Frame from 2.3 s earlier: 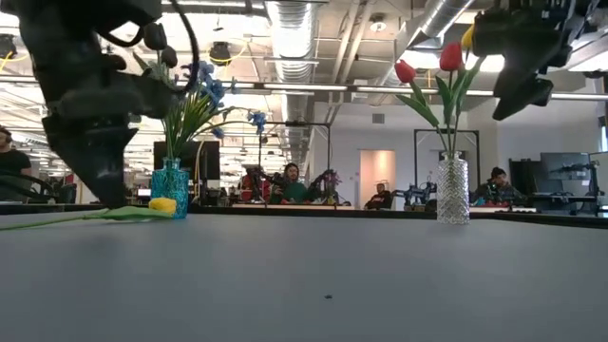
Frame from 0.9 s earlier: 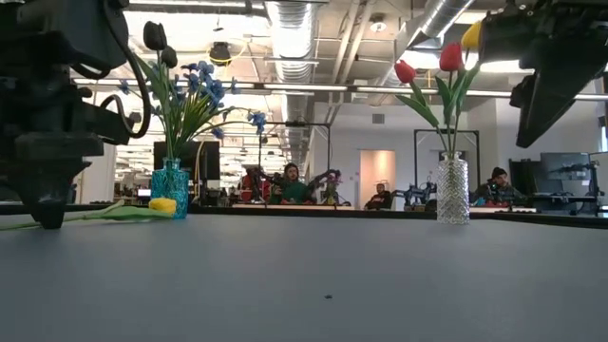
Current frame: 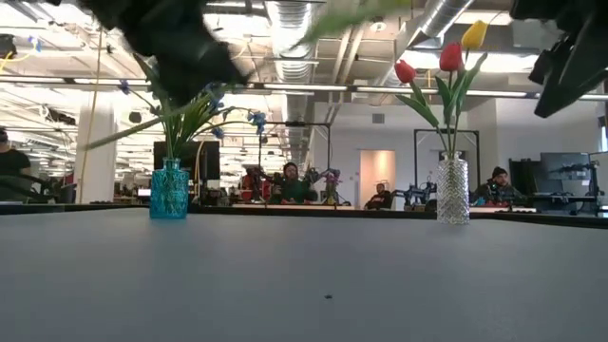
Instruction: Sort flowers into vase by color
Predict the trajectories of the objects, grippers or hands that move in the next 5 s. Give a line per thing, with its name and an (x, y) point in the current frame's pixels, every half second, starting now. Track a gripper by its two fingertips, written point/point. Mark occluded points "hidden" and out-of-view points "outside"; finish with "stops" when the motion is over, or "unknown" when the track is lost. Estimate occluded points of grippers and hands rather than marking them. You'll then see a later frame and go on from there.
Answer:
yellow tulip with green stem: (275, 55) (266, 20) (272, 21) (282, 22) (291, 22) (297, 23) hidden hidden (506, 20) (509, 17) (487, 25)
robot's left gripper: (248, 83)/(248, 83) outside outside outside outside outside outside (306, 53)/(313, 36) (306, 53)/(313, 36) (309, 49)/(316, 30) (312, 42)/(320, 21)
robot's right gripper: (564, 87)/(540, 116) outside/(444, 10) outside outside outside outside outside outside (499, 30)/(499, 30) (512, 25)/(513, 25) (494, 36)/(494, 36)

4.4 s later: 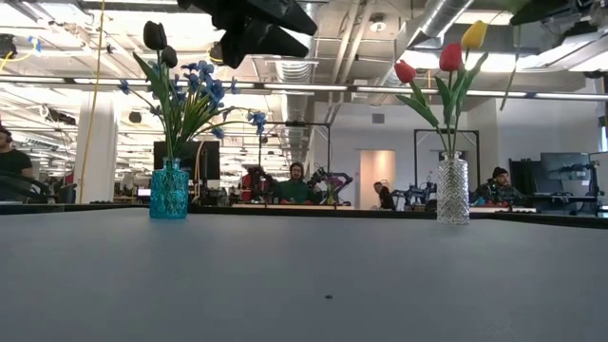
yellow tulip with green stem: (513, 15) (491, 23) (474, 44) (460, 72) (450, 93) (446, 103) (442, 111) (449, 121) (459, 143) stops
robot's left gripper: (307, 51)/(315, 32) (312, 42)/(320, 21) (313, 40)/(319, 16) (313, 40)/(319, 17) (313, 40)/(319, 17) (313, 41)/(320, 19) (312, 42)/(319, 19) (312, 42)/(319, 20) (312, 43)/(318, 22) outside (268, 14)/outside
robot's right gripper: (512, 23)/(513, 23) (502, 31)/(502, 31) (474, 57)/(475, 57) (456, 71)/(456, 72) (451, 80)/(452, 80) (447, 95)/(448, 95) (446, 115)/(447, 115) (446, 113)/(451, 115) (483, 100)/(489, 103) (492, 38)/(489, 52) (491, 24)/(483, 38)

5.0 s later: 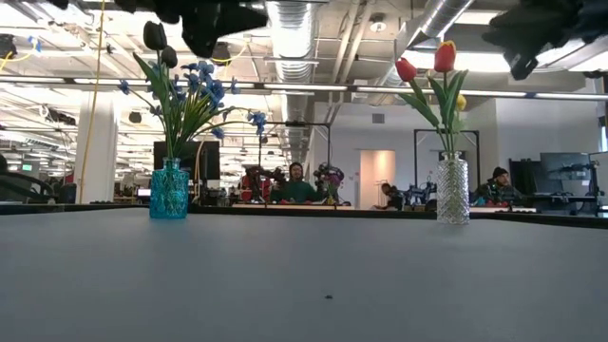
robot's left gripper: (268, 14)/outside (259, 44)/(254, 23) (239, 53)/(235, 36) (209, 89)/(205, 74) (180, 95)/(175, 82) (164, 95)/(158, 84) (153, 97)/(147, 86) (149, 116)/(145, 105) stops
robot's right gripper: (491, 24)/(483, 38) (469, 57)/(463, 68) (443, 98)/(440, 107) (428, 116)/(425, 123) (437, 121)/(434, 127) (443, 138)/(442, 145) (463, 156)/(463, 156) stops

